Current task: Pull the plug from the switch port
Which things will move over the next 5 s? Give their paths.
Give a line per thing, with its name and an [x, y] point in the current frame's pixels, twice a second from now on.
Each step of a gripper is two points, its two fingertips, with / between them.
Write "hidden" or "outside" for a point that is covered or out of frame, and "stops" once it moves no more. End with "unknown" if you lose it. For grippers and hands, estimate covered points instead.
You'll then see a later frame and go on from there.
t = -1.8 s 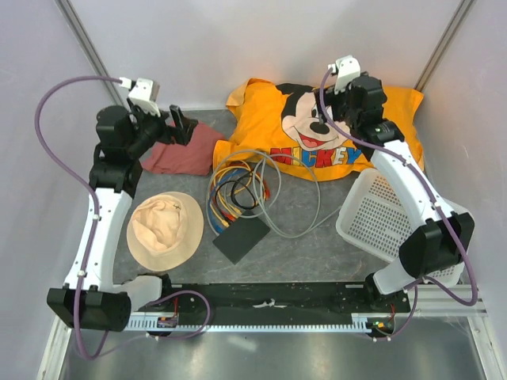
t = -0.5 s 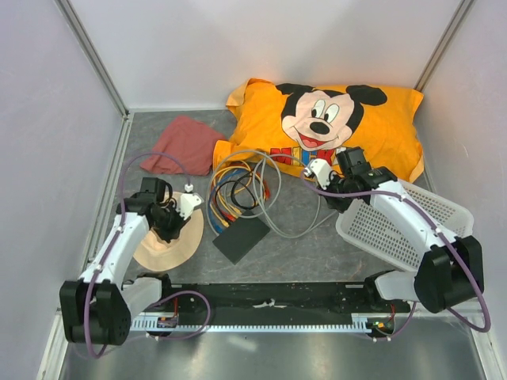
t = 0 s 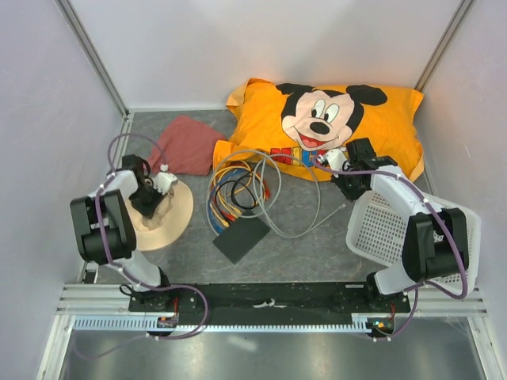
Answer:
beige bucket hat: [157, 214] [146, 177] [148, 186] stops
red cloth: [183, 147] [190, 144] [191, 143] [191, 143] [190, 140] [181, 130] [179, 128] stops
robot's left gripper: [151, 216]/[151, 216] [142, 169]/[142, 169] [141, 174]/[161, 174] [180, 199]/[180, 199] [203, 166]/[203, 166] [198, 143]/[198, 143] [186, 161]/[186, 161] [200, 232]/[200, 232] [203, 239]/[203, 239] [214, 246]/[214, 246] [207, 228]/[207, 228]
robot's right gripper: [346, 197]/[346, 197] [340, 172]/[340, 171] [315, 178]/[324, 168] [278, 207]/[279, 200] [274, 206]/[275, 199] [272, 196]/[275, 187] [266, 215]/[267, 209] [266, 246]/[266, 246] [266, 236]/[266, 236] [269, 230]/[269, 230] [268, 227]/[268, 227]

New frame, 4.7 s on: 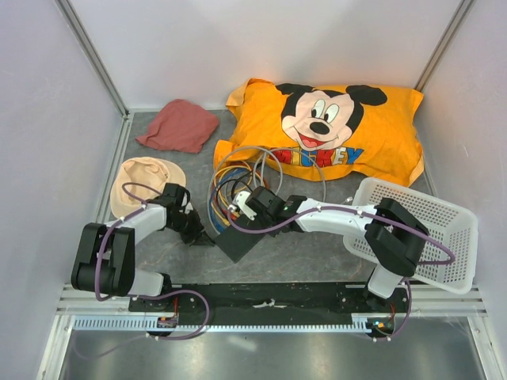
black network switch: [242, 237] [247, 235] [253, 234] [259, 232] [266, 228] [266, 230] [265, 228] stops
multicoloured network cable bundle: [236, 194] [234, 195] [232, 197] [230, 198] [229, 201] [230, 203] [230, 202] [230, 200] [231, 198] stops
long grey network cable: [284, 187] [287, 184] [290, 181] [293, 178] [295, 176] [296, 178] [297, 172] [298, 167] [301, 163] [304, 156] [304, 157]
robot's left gripper: [213, 242]/[213, 242] [208, 234]/[208, 234] [221, 241]/[221, 241] [239, 249]/[239, 249] [249, 244]/[249, 244] [239, 196]/[246, 198] [233, 193]/[241, 194] [242, 201]/[242, 201] [245, 207]/[245, 207] [252, 215]/[252, 215] [244, 220]/[244, 220]
robot's right gripper: [268, 227]/[268, 227] [270, 233]/[270, 233] [274, 233]/[274, 233] [282, 219]/[282, 219] [283, 216]/[283, 216] [282, 210]/[282, 210] [272, 186]/[272, 186] [274, 188]/[274, 188] [277, 182]/[277, 182] [274, 176]/[274, 176] [266, 186]/[266, 186]

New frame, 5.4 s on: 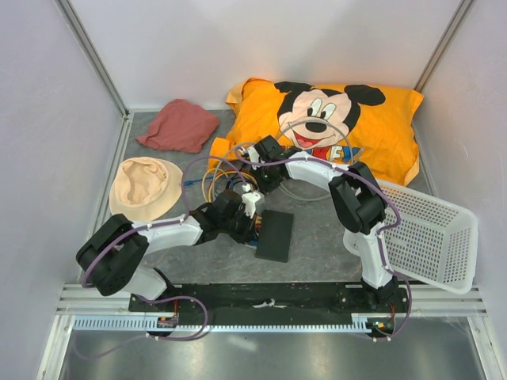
black network switch: [274, 236] [281, 239] stops
multicoloured network cable bundle: [232, 201] [235, 207] [238, 211] stops
long grey network cable: [302, 161] [302, 166] [302, 168] [302, 170] stops
robot's left gripper: [258, 238]/[258, 238] [264, 244]/[266, 246] [259, 212]/[263, 217] [254, 214]/[258, 217] [256, 201]/[259, 204] [263, 213]/[266, 215] [263, 212]/[267, 213] [265, 211]/[269, 212] [261, 220]/[265, 222] [264, 220]/[267, 221] [266, 222]/[269, 222]
robot's right gripper: [262, 194]/[262, 194] [264, 201]/[264, 201] [268, 196]/[268, 196] [276, 206]/[276, 206] [283, 214]/[283, 213] [285, 224]/[285, 224] [286, 227]/[286, 227] stops

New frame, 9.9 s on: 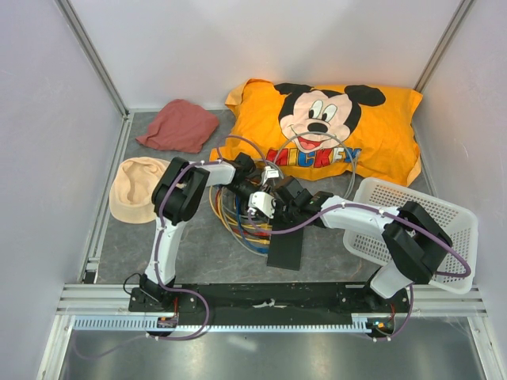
robot's right gripper: [278, 222]/[278, 222] [279, 221]/[279, 221] [298, 222]/[298, 222] [287, 257]/[284, 237] [287, 276]/[284, 256] [292, 271]/[289, 253] [294, 270]/[290, 254] [296, 270]/[292, 252] stops

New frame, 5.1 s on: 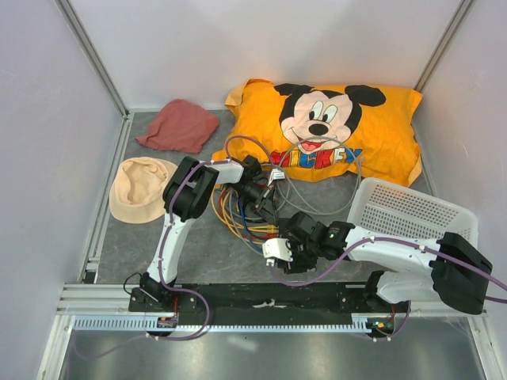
black network switch: [293, 243] [297, 238] [297, 236] [292, 222] [290, 228] [285, 230] [280, 229] stops
multicoloured network cable bundle: [244, 214] [246, 214] [246, 212] [241, 207] [237, 210] [233, 209] [230, 206] stops
robot's left gripper: [278, 226]/[278, 226] [278, 225]/[278, 225] [276, 225]/[276, 225] [268, 222]/[268, 222] [257, 225]/[257, 225] [247, 221]/[247, 221] [244, 210]/[246, 212] [246, 206]/[249, 210] [254, 208]/[258, 211] [255, 208]/[255, 209] [250, 206]/[250, 206]
robot's right gripper: [298, 267]/[294, 249] [307, 260]/[304, 245] [308, 257]/[304, 241] [297, 239]/[297, 221] [300, 242]/[301, 224] [289, 232]/[292, 214] [280, 229]/[284, 212] [284, 235]/[289, 220] [285, 235]/[289, 219] [268, 223]/[271, 206] [274, 241]/[274, 225]

